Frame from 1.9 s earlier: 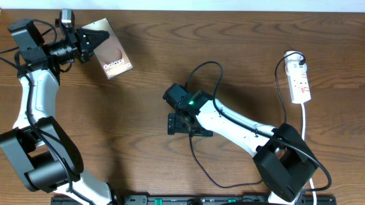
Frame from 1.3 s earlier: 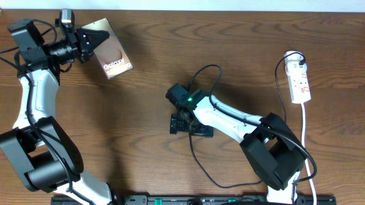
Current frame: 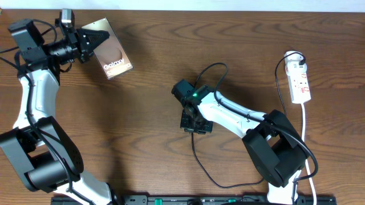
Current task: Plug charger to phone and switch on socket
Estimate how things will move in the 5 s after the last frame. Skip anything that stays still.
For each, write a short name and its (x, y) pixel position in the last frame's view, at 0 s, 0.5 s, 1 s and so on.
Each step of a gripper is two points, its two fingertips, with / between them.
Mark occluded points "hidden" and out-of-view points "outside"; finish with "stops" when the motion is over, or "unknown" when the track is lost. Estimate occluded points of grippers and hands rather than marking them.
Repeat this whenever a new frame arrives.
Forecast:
black charger cable: (256, 137) (256, 137) (256, 137) (254, 136) (241, 130) (226, 126) (237, 131) (261, 141) (260, 143) (244, 133) (226, 120)
robot's right gripper: (191, 130)/(197, 131) (192, 131)/(196, 131) (194, 131)/(194, 131) (194, 131)/(194, 131) (156, 121)/(156, 121) (140, 122)/(140, 122) (163, 125)/(163, 125) (203, 138)/(203, 138) (201, 147)/(201, 147) (175, 125)/(175, 125) (145, 107)/(145, 107)

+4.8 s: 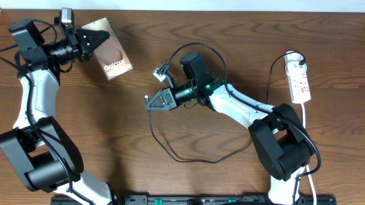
Galaxy phone: (107, 48) (111, 49) (111, 49) (111, 49) (111, 49) (111, 49) (111, 49) (111, 49) (115, 50) (118, 50) (126, 51)
black charger cable: (226, 121) (226, 120) (243, 128) (253, 125) (255, 123) (247, 122) (231, 121) (227, 117) (226, 117) stops
robot's left gripper: (109, 36)/(109, 35) (114, 36)/(114, 36) (114, 36)/(114, 36) (114, 36)/(114, 36) (114, 36)/(114, 36) (114, 37)/(114, 36) (114, 37)/(114, 36) (114, 37)/(114, 36) (115, 37)/(115, 37) (121, 37)/(121, 37) (130, 38)/(130, 38)
robot's right gripper: (147, 107)/(147, 107) (145, 108)/(145, 108) (172, 118)/(172, 118) (201, 103)/(201, 103) (204, 95)/(204, 95) (183, 105)/(183, 105) (149, 105)/(149, 105) (144, 100)/(144, 100) (142, 98)/(142, 98) (142, 99)/(142, 99) (148, 92)/(148, 92)

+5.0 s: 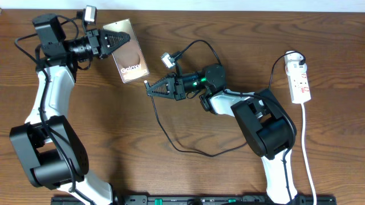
Galaxy phone: (126, 51) (129, 51) (133, 52) (136, 52) stops
robot's left gripper: (130, 38)/(130, 38) (133, 39)/(133, 39) (140, 40)/(140, 40) stops

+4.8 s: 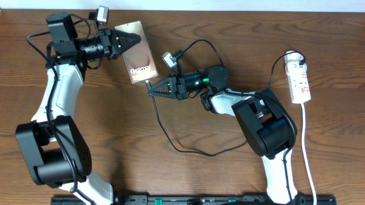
Galaxy phone: (136, 52) (138, 52) (138, 52) (138, 51) (139, 51) (139, 51) (138, 53) (121, 59) (112, 78) (118, 94) (121, 97)
black charger cable: (228, 114) (228, 114) (228, 113) (228, 113) (228, 113) (228, 113) (228, 114) (224, 113) (221, 118) (222, 125) (223, 126)
robot's left gripper: (141, 40)/(141, 40) (142, 40)/(142, 40) (142, 40)/(142, 40) (143, 40)/(143, 40) (143, 40)/(143, 39) (143, 40)/(143, 40) (145, 40)/(145, 40) (115, 43)/(115, 43) (108, 70)/(108, 70) (114, 89)/(115, 88) (114, 91)/(114, 90)
robot's right gripper: (150, 91)/(150, 91) (150, 91)/(150, 91) (149, 90)/(149, 90) (150, 89)/(150, 89) (152, 87)/(152, 87) (152, 84)/(152, 83) (156, 81)/(153, 77) stops

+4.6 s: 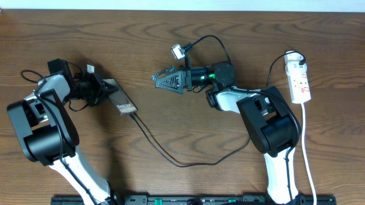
Galaxy phone: (119, 97) (121, 97) (124, 97) (126, 100) (124, 104) stops
robot's left gripper: (114, 89)/(115, 88) (114, 91)/(114, 90) (113, 95)/(117, 88) (112, 100)/(119, 87) (109, 108)/(119, 94) (109, 113)/(119, 97) (94, 98)/(108, 84) (90, 86)/(105, 73) stops
robot's right gripper: (157, 83)/(154, 79) (157, 83)/(154, 78) (157, 83)/(154, 78) (157, 83)/(154, 78) (157, 83)/(154, 78) (157, 83)/(154, 79) (155, 81)/(156, 84) (172, 71)/(176, 82) (184, 77)/(201, 87) (258, 46)/(275, 60) (310, 52)/(326, 69)

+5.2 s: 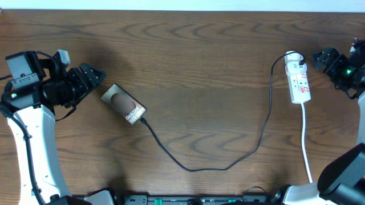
robot's right gripper: (312, 56)/(331, 71) (302, 62)/(321, 75) (297, 66)/(315, 74) (287, 68)/(304, 75) (287, 68)/(304, 75) (286, 66)/(304, 74) (286, 66)/(303, 74) (285, 69)/(302, 76) (294, 75)/(312, 89) (311, 64)/(332, 81) (320, 61)/(343, 81)

